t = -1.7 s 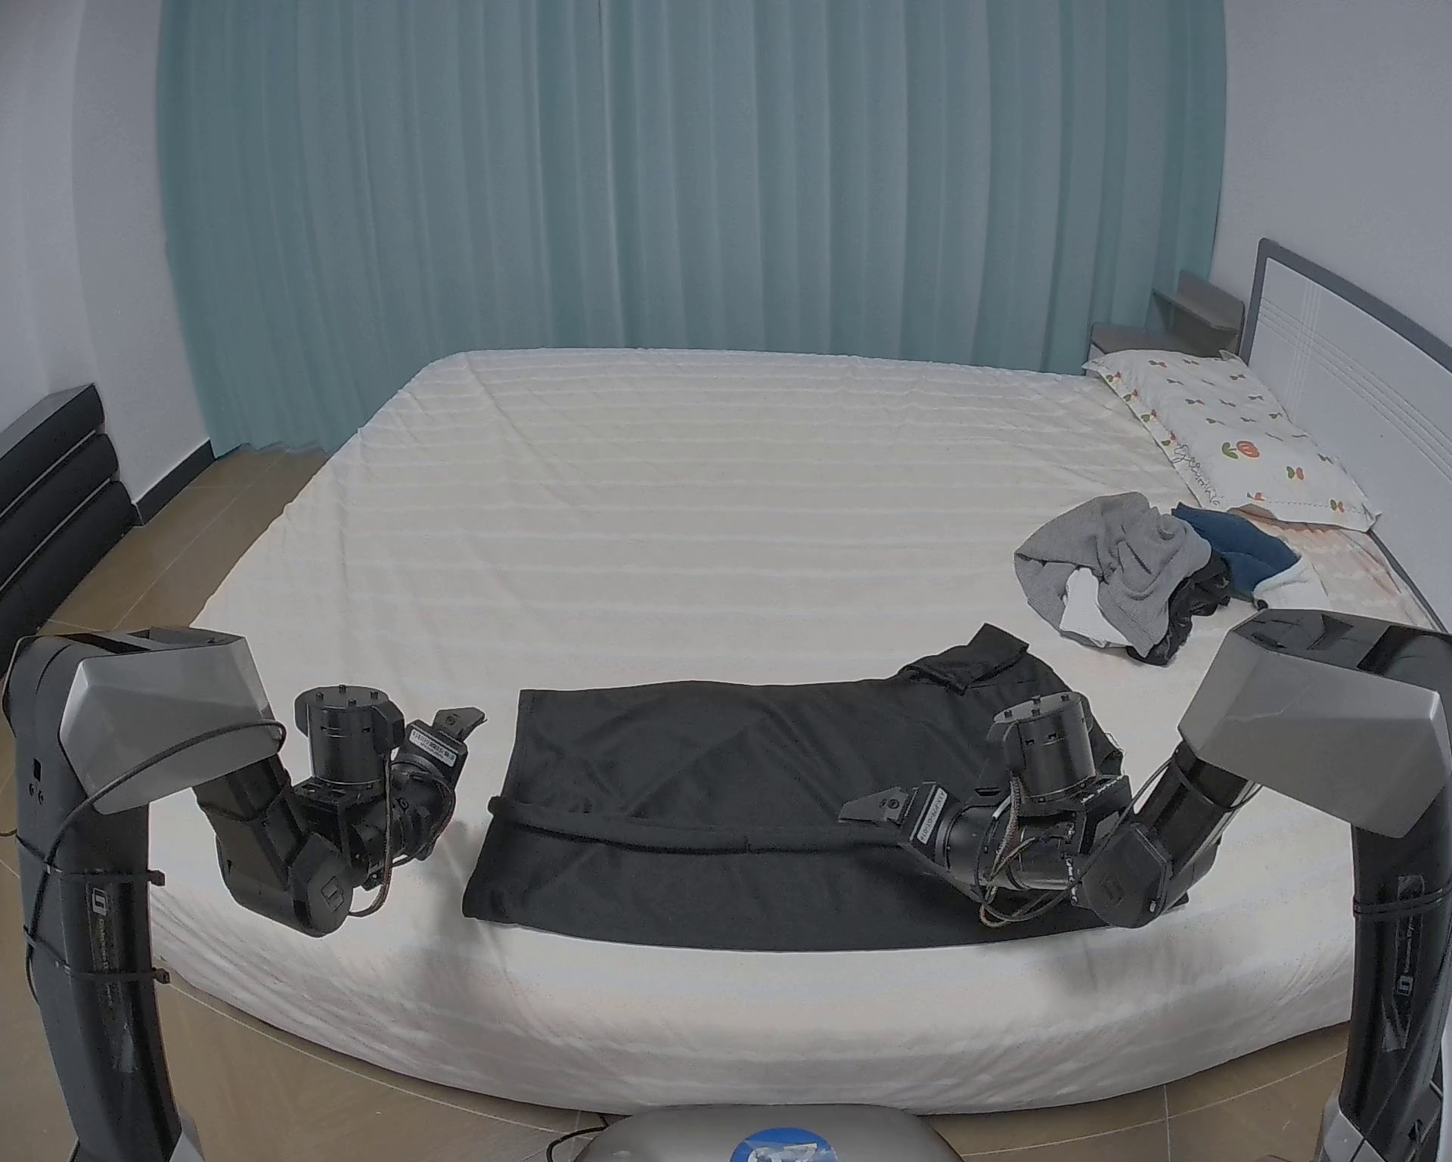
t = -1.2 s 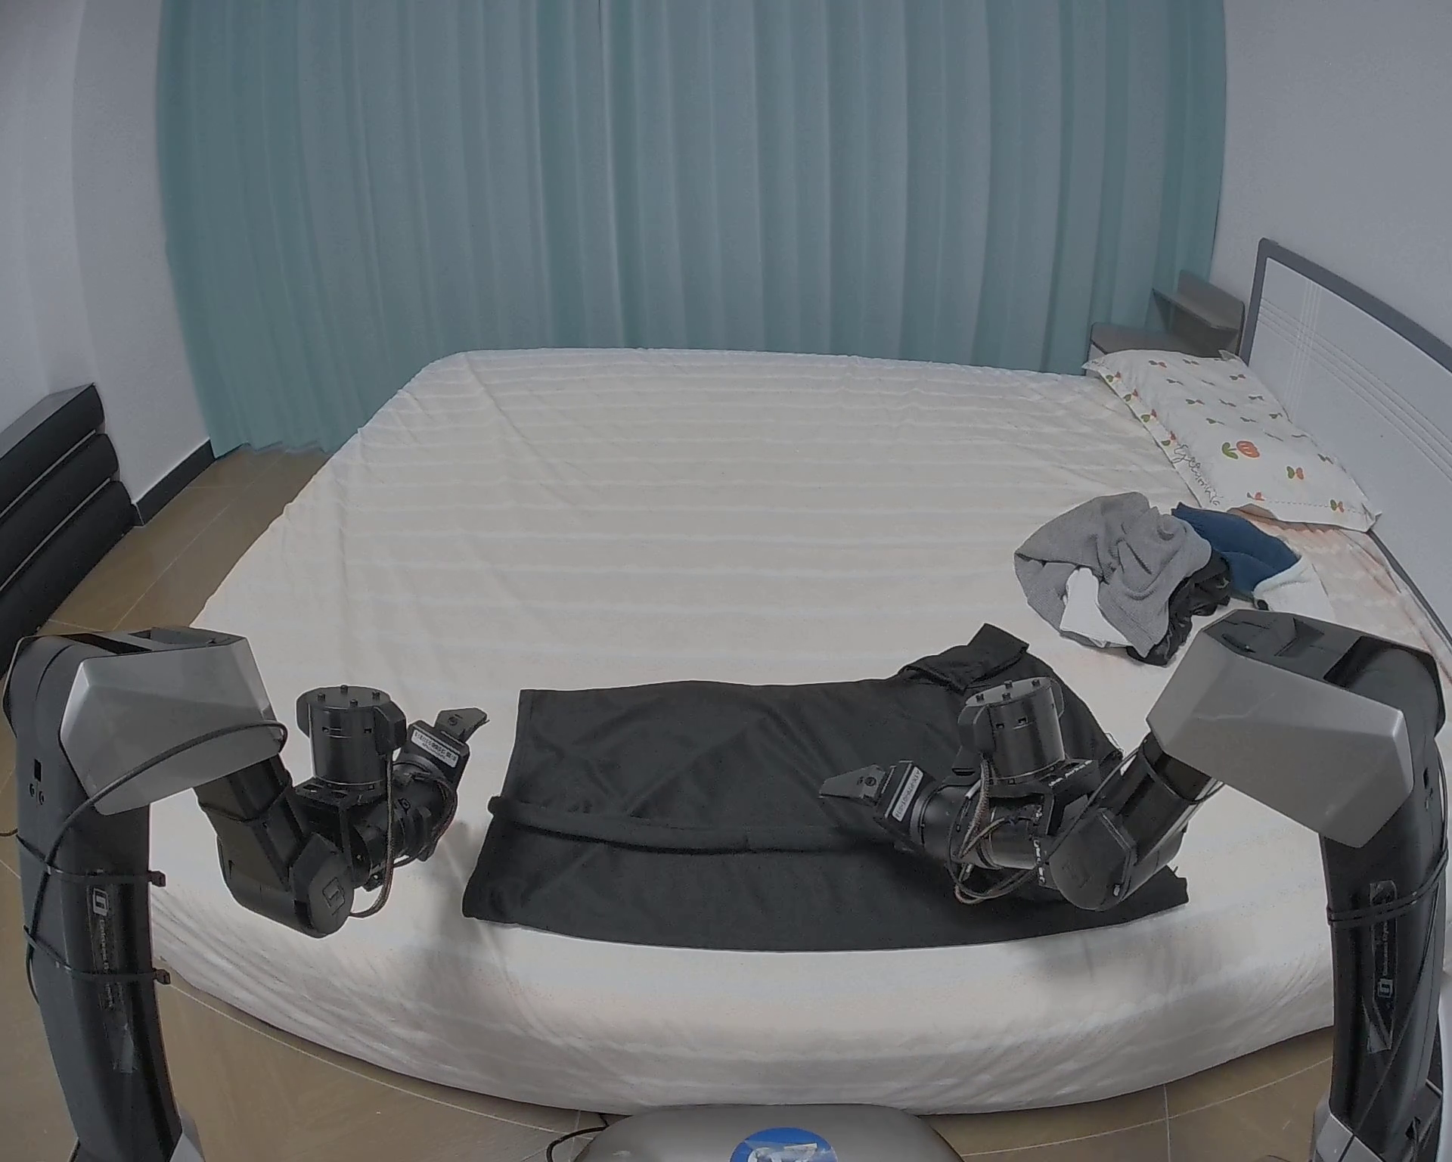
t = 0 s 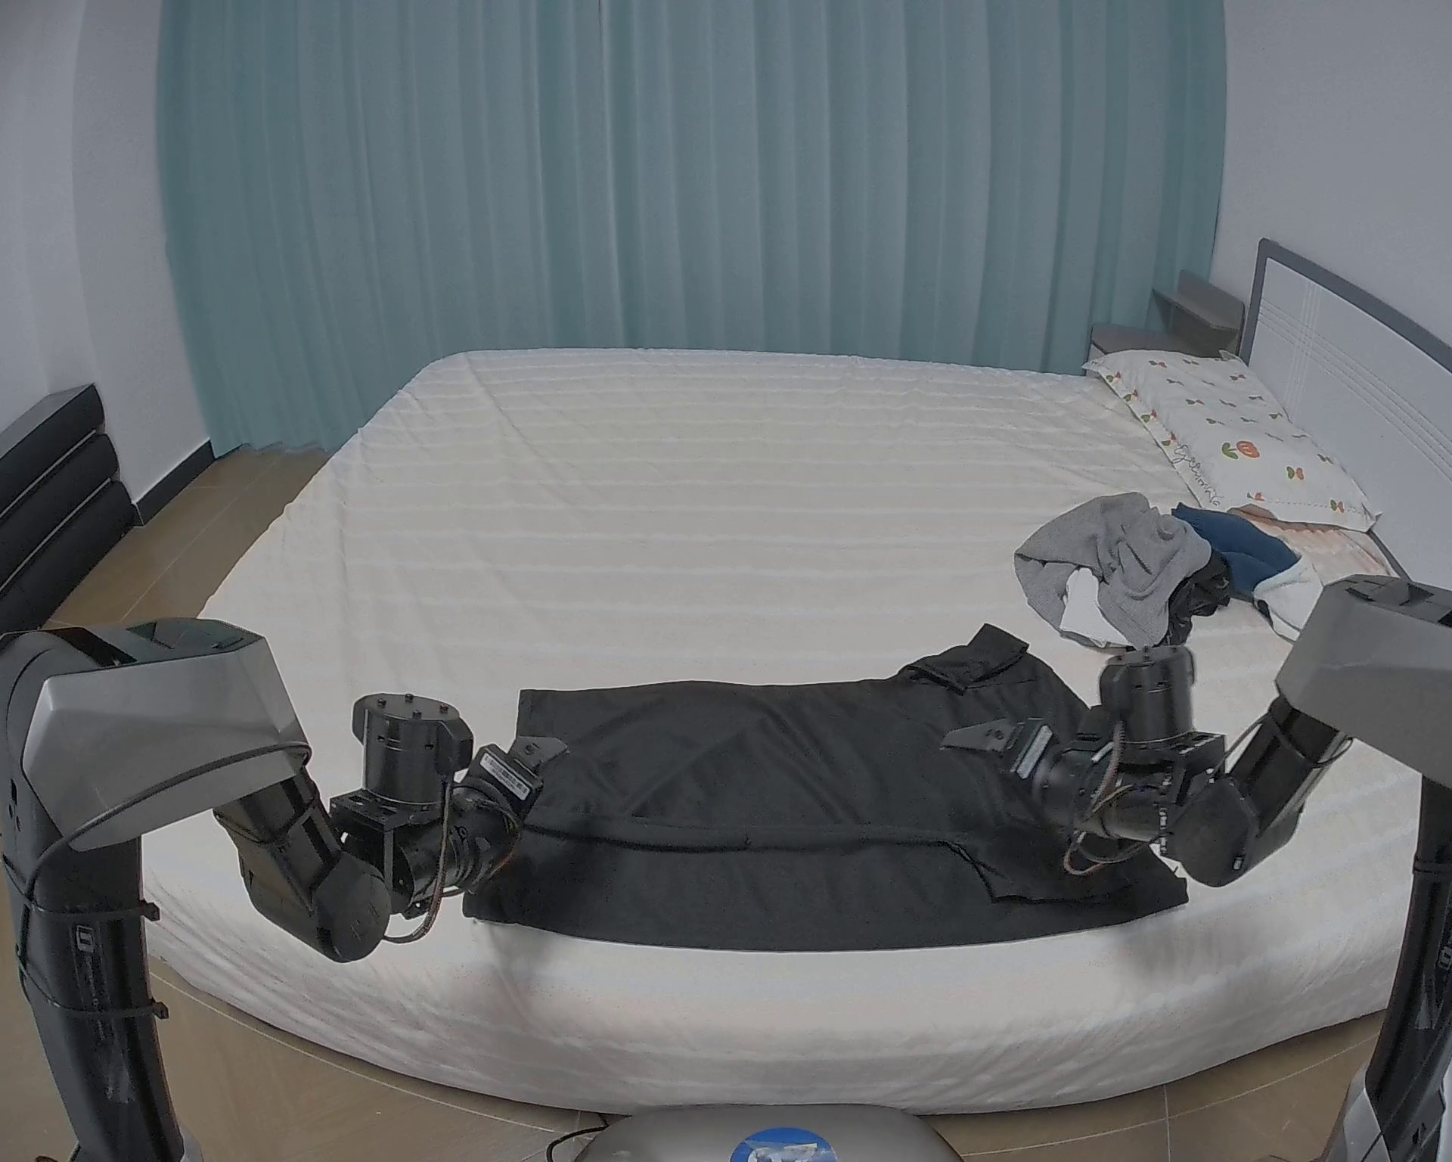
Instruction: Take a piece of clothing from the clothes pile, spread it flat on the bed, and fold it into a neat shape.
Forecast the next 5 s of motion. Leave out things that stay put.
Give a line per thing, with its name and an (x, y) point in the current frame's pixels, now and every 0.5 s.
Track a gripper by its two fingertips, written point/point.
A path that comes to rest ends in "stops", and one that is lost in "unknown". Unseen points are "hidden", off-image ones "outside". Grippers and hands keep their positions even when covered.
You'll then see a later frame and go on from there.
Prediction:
robot's left gripper: (508, 830)/(558, 747) (523, 853)/(589, 778) (539, 841)/(612, 771) (534, 799)/(600, 728) (511, 782)/(566, 706) (478, 814)/(542, 744) (465, 853)/(540, 800) (494, 870)/(507, 864) (469, 891)/(474, 889) (440, 914)/(491, 899) (448, 838)/(523, 782)
robot's right gripper: (954, 730)/(1010, 796) (1045, 724)/(1083, 796) (1044, 741)/(1082, 812) (1042, 741)/(1080, 812) (1041, 746)/(1079, 816) (1047, 745)/(1084, 816) (1049, 749)/(1087, 820) (1049, 750)/(1086, 821) (1051, 748)/(1088, 819) (1058, 741)/(1095, 812) (1077, 731)/(1115, 799)

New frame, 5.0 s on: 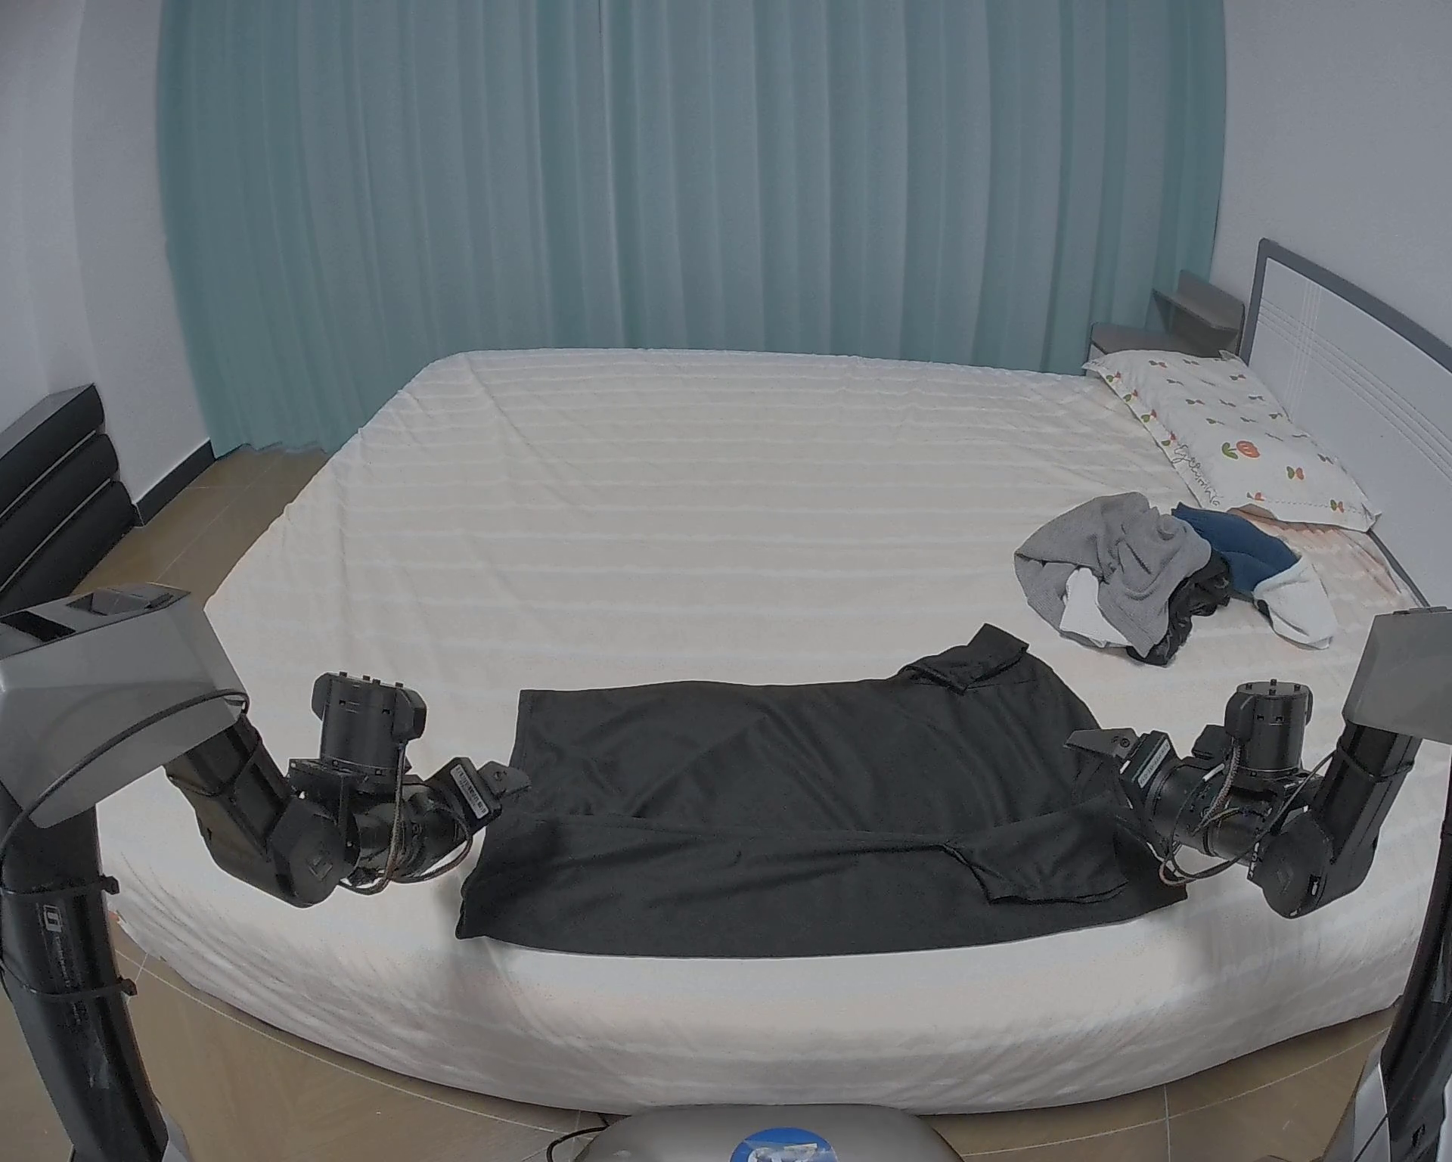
black T-shirt: (817, 812) (817, 812) (817, 812) (817, 812) (817, 812) (817, 812) (817, 812) (817, 812) (817, 812) (800, 813) (775, 826)
robot's left gripper: (448, 838)/(523, 782) (478, 826)/(549, 772) (494, 818)/(498, 815) (483, 831)/(487, 828) (481, 834)/(485, 831) (482, 833)/(486, 831) (482, 835)/(487, 832) (475, 838)/(496, 824) (438, 832)/(509, 772) (444, 819)/(515, 755) (442, 784)/(504, 712)
robot's right gripper: (1077, 731)/(1115, 799) (1074, 740)/(1114, 806) (1079, 743)/(1122, 806) (1100, 757)/(1150, 804) (1079, 771)/(1129, 811) (1083, 792)/(1111, 813) (1111, 779)/(1113, 781) (1096, 775)/(1119, 793) (1104, 730)/(1137, 789) stops

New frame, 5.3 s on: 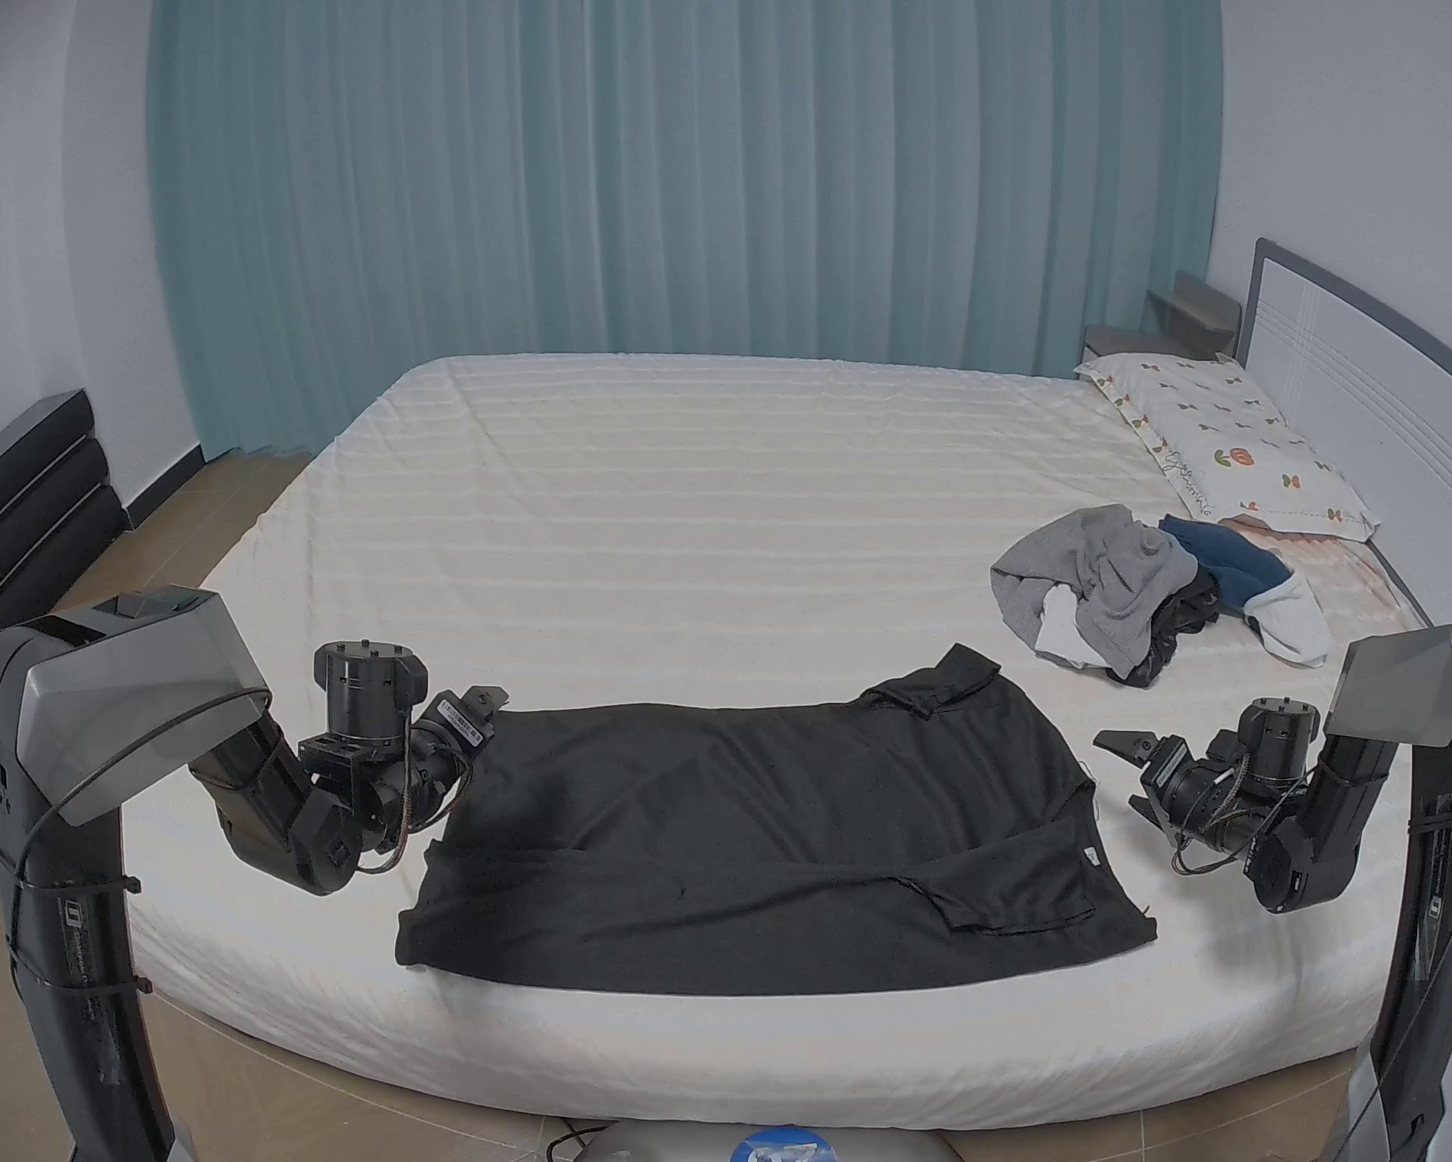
robot's left gripper: (438, 769)/(498, 696) (422, 749)/(478, 676) (441, 734)/(501, 676) (459, 752)/(520, 700) (480, 719)/(484, 715) (472, 719)/(475, 715) (478, 732)/(482, 729) (478, 734)/(482, 731) (477, 733)/(481, 730) (464, 707)/(468, 703) (457, 702)/(461, 698)
robot's right gripper: (1102, 730)/(1135, 790) (1100, 737)/(1133, 798) (1095, 747)/(1128, 806) (1089, 751)/(1123, 810) (1090, 746)/(1124, 806) (1039, 708)/(1086, 765) (1018, 651)/(1075, 690) (986, 672)/(1043, 704) (1019, 688)/(1022, 689) (1041, 650)/(1044, 652) (1059, 648)/(1061, 650)

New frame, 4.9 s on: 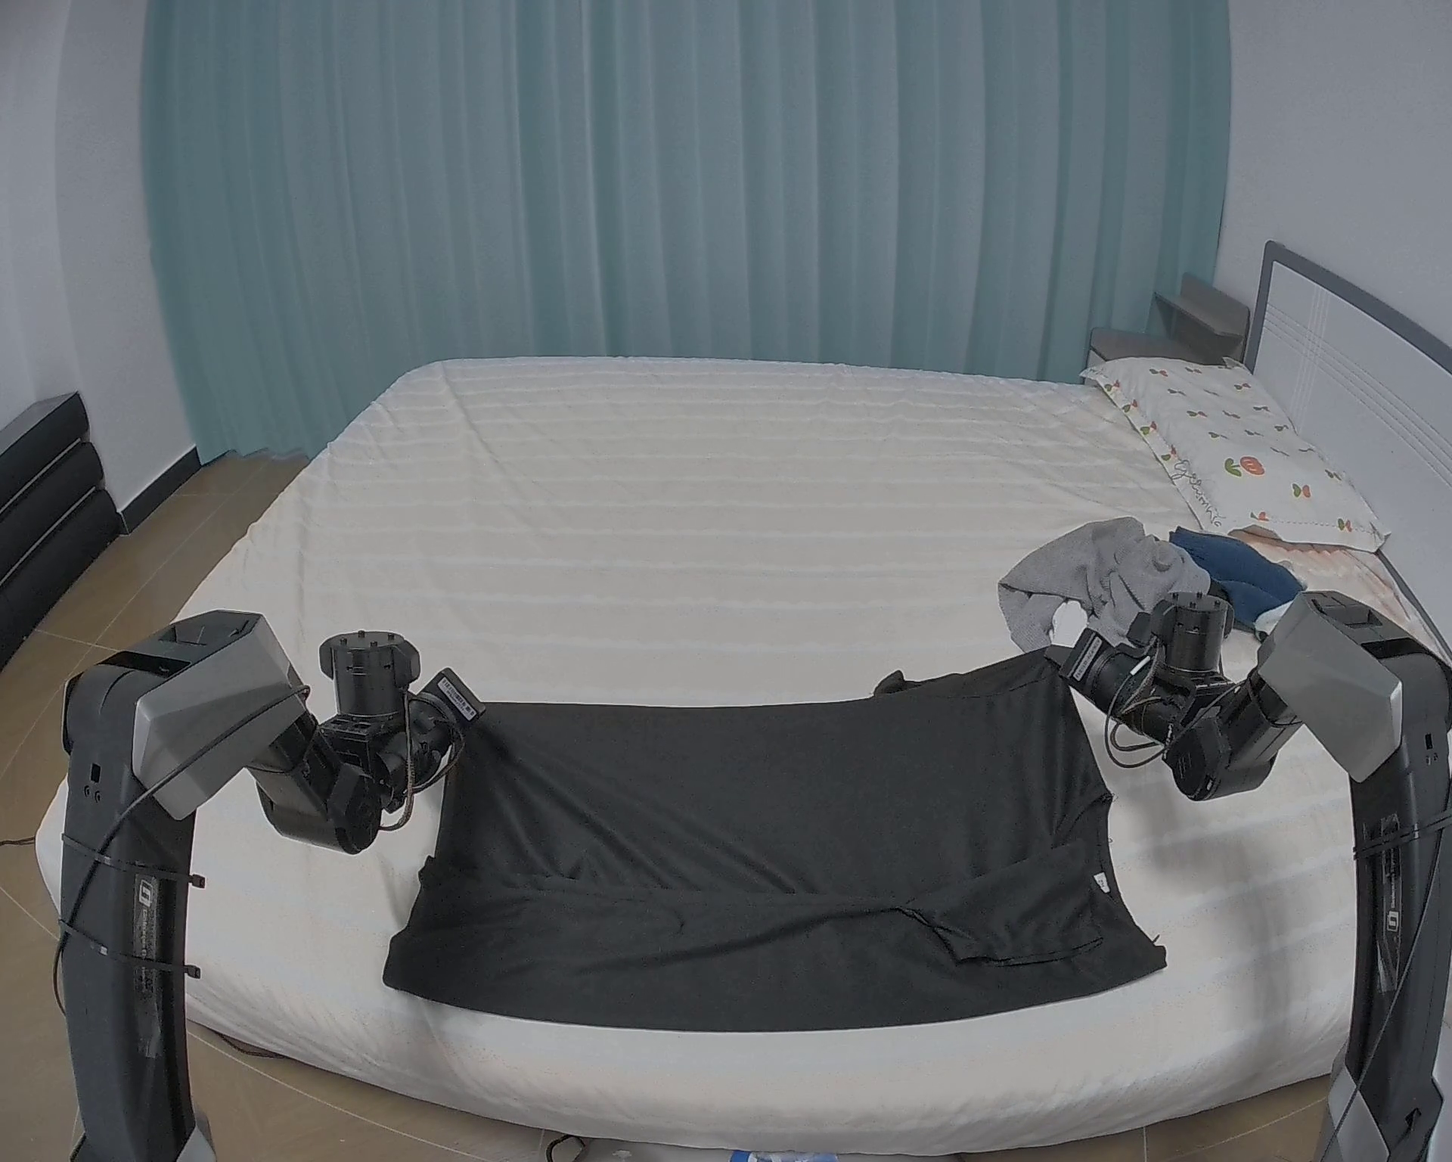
black T-shirt: (774, 856) (772, 856) (770, 856) (769, 861) (774, 885) (779, 898) stops
robot's left gripper: (458, 701)/(461, 697) (454, 704)/(458, 700) (449, 690)/(453, 687) (441, 714)/(445, 710) (434, 760)/(440, 758) (433, 830)/(439, 831) (438, 851)/(445, 852) (395, 848)/(487, 852) (405, 812)/(484, 777) (420, 801)/(486, 746) (434, 816)/(492, 773)
robot's right gripper: (1057, 643)/(1060, 646) (1064, 662)/(1067, 664) (1057, 652)/(1060, 654) (1066, 672)/(1069, 674) (1088, 727)/(1091, 728) (1089, 801)/(1092, 802) (1089, 819)/(1092, 820) (1071, 782)/(1124, 802) (1075, 741)/(1118, 790) (1070, 761)/(1111, 813) (1069, 766)/(1111, 818)

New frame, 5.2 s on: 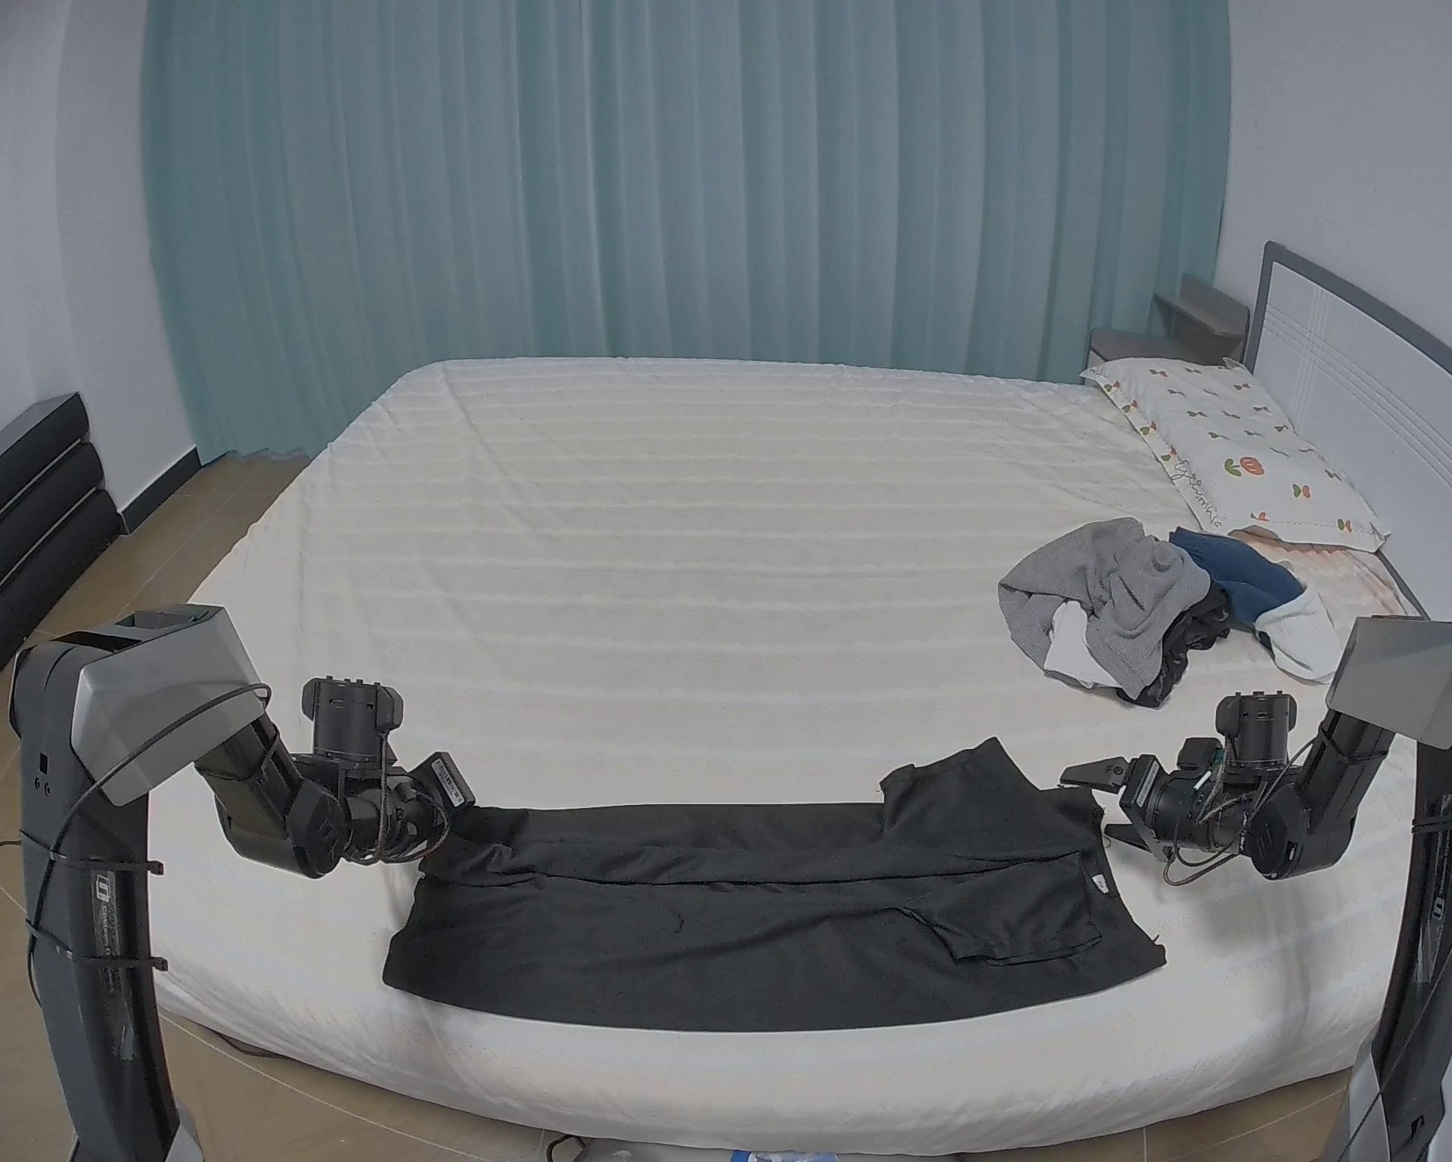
robot's left gripper: (454, 806)/(470, 794) (441, 779)/(445, 776) (435, 770)/(438, 766) (436, 777)/(440, 773) (436, 766)/(440, 763) (438, 756)/(441, 753) (407, 785)/(466, 732) (402, 774)/(463, 721) (408, 775)/(470, 722) (408, 779)/(472, 728) (406, 797)/(474, 751)
robot's right gripper: (1069, 767)/(1111, 819) (1071, 763)/(1113, 815) (1060, 758)/(1104, 809) (1059, 764)/(1090, 798) (1089, 762)/(1091, 764) (1098, 753)/(1100, 756) (1082, 724)/(1121, 778) (1036, 729)/(1084, 775) (1027, 762)/(1061, 790) (1048, 794)/(1051, 796) (1081, 810)/(1083, 812)

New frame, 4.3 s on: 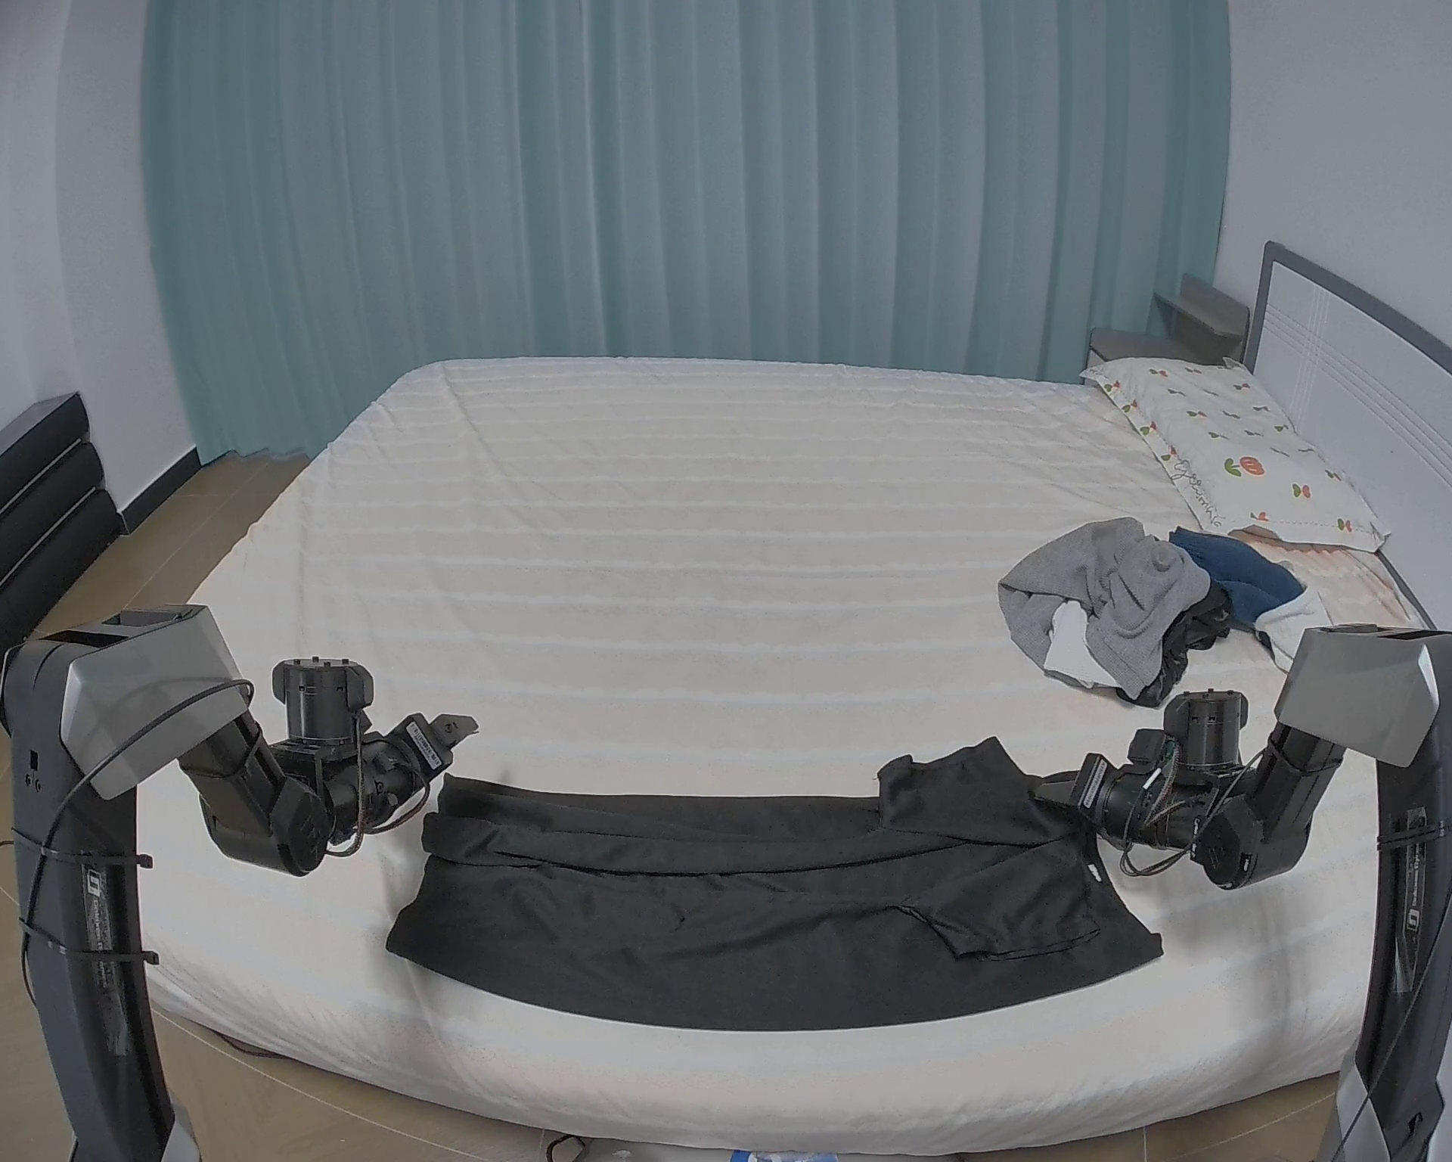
robot's left gripper: (409, 777)/(472, 725) (406, 790)/(472, 742) (411, 827)/(486, 789) (422, 832)/(491, 803) (441, 826)/(445, 825) (428, 768)/(432, 765) (429, 741)/(433, 738) (433, 823)/(438, 821) (414, 847)/(476, 827) (392, 812)/(479, 777) (411, 838)/(478, 763)
robot's right gripper: (1044, 782)/(1046, 784) (1075, 801)/(1078, 803) (1084, 818)/(1086, 820) (1082, 824)/(1084, 826) (1090, 803)/(1092, 805) (1098, 722)/(1100, 724) (1096, 734)/(1097, 736) (1100, 800)/(1102, 802) (1092, 824)/(1096, 826) (1080, 750)/(1126, 777) (1064, 794)/(1107, 851)

